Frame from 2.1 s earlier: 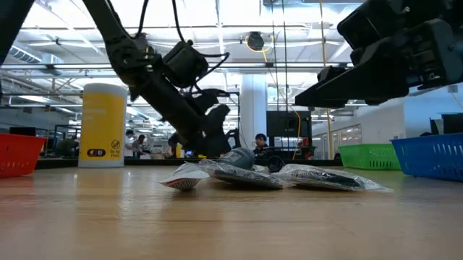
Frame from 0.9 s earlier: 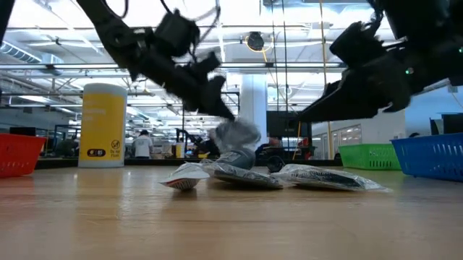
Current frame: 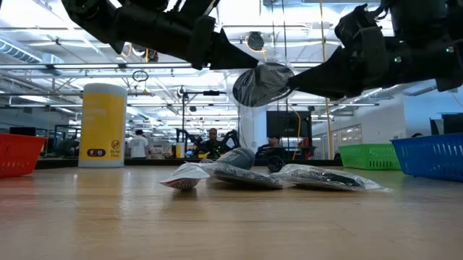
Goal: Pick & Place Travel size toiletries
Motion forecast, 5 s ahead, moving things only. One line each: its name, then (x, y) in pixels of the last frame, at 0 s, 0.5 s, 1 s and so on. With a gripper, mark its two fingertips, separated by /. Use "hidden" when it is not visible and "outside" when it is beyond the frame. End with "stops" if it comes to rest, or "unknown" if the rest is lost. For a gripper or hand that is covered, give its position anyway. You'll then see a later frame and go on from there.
dark item in clear plastic wrap: (264, 83) (273, 107) (245, 52) (245, 58) (240, 60) (236, 62) (221, 62) (172, 54) hidden hidden hidden
robot's left gripper: (257, 61)/(257, 61) (245, 43)/(244, 30) (253, 61)/(231, 25) (251, 53)/(226, 22) (251, 72)/(221, 28) (247, 72)/(224, 36) (241, 64)/(237, 58) (151, 57)/(149, 53) outside outside outside
robot's right gripper: (291, 79)/(290, 81) (304, 99)/(304, 99) (289, 47)/(289, 47) (284, 53)/(284, 53) (283, 49)/(283, 49) (265, 57)/(265, 55) (265, 69)/(262, 60) (282, 63)/(274, 59) (290, 76)/(282, 77) (298, 71)/(288, 72) (298, 71)/(288, 72)

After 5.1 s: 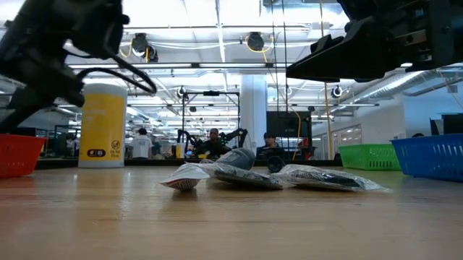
gray toiletry tube: (234, 160) (234, 160) (234, 160) (234, 160) (234, 160) (234, 160) (235, 160) (237, 160) (237, 158) (249, 151) (307, 143)
robot's left gripper: outside (58, 126)/(37, 124) (227, 66)/(225, 60) (216, 99)/(218, 98) (197, 132)/(200, 133) (196, 133)/(198, 132) (201, 152)/(202, 150) (205, 159)/(207, 158) (188, 169)/(191, 171) stops
robot's right gripper: (298, 71)/(288, 72) (301, 71)/(291, 75) (305, 67)/(303, 68) (281, 110)/(284, 111) (269, 132)/(283, 129) (259, 130)/(263, 127) (247, 145)/(237, 136) (251, 169)/(235, 159) (243, 167)/(237, 162) (260, 146)/(264, 140) (339, 101)/(352, 101)

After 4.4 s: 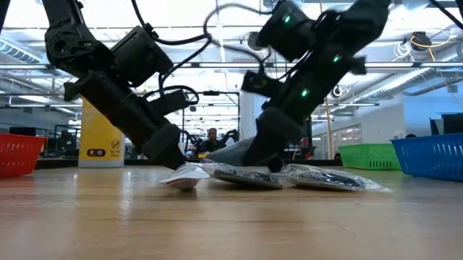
gray toiletry tube: (237, 153) (296, 145) (354, 137) (388, 139) hidden hidden hidden hidden hidden hidden hidden
robot's left gripper: (184, 172)/(187, 175) (185, 171)/(189, 173) (188, 169)/(190, 172) (188, 169)/(191, 172) (189, 169)/(192, 171) stops
robot's right gripper: (249, 158)/(252, 151) (327, 104)/(337, 104) (362, 119)/(377, 116) (374, 135)/(390, 130) (363, 138)/(382, 132) (349, 121)/(367, 120) (298, 103)/(304, 106) (268, 117)/(274, 120) (255, 132)/(273, 131) (263, 155)/(285, 150) (271, 167)/(290, 163)

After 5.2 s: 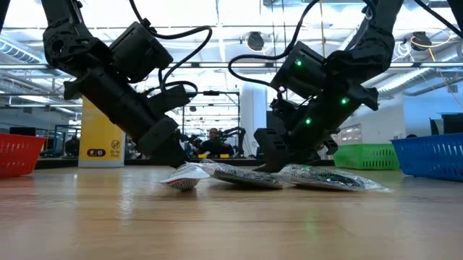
dark blue tube with black cap: (273, 166) (297, 137) hidden hidden hidden hidden hidden hidden hidden hidden hidden
robot's left gripper: (192, 168)/(194, 170) (192, 168)/(194, 170) (191, 168)/(194, 170) (191, 168)/(193, 171) (189, 169)/(191, 171) (188, 167)/(190, 169) (189, 165)/(191, 167) (189, 165)/(192, 166) (189, 164)/(192, 166) (216, 132)/(218, 128) (202, 156)/(211, 143)
robot's right gripper: (274, 167)/(287, 165) (301, 130)/(305, 132) outside outside outside outside outside outside (387, 110)/(387, 111) (332, 119)/(327, 124) (325, 134)/(317, 136)

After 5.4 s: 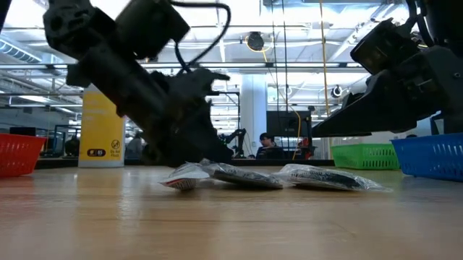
dark item in clear plastic wrap: (241, 175) (218, 135) (195, 95) (150, 88) (91, 103) (32, 117) (7, 125) (4, 128) hidden hidden hidden
black item in clear plastic bag: (330, 178) (337, 178) (343, 178) stops
robot's left gripper: (213, 173)/(226, 162) (227, 170)/(231, 166) (220, 73)/(220, 73) (87, 43)/(87, 43) outside (6, 90)/(6, 90) (8, 97)/(12, 93) outside outside outside outside

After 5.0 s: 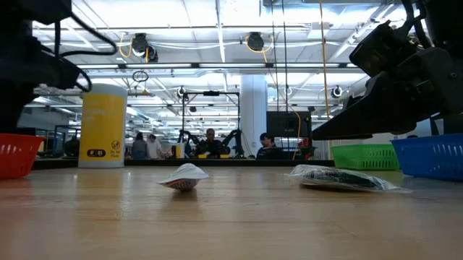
red plastic basket: (15, 155) (15, 155) (15, 155) (30, 155) stops
robot's left gripper: outside outside outside (5, 129)/(5, 129) (17, 147)/(18, 147) (25, 146)/(25, 146) (48, 140)/(48, 140) (41, 151)/(41, 151) (66, 129)/(66, 129) (186, 57)/(186, 56) (197, 127)/(198, 127)
robot's right gripper: (323, 131)/(315, 133) (323, 131)/(315, 133) (323, 131)/(316, 134) (323, 132)/(316, 134) (323, 132)/(316, 134) (323, 132)/(316, 134) (323, 132)/(316, 135) (323, 132)/(316, 135) (323, 132)/(316, 134) (319, 69)/(305, 74) (311, 128)/(292, 126)

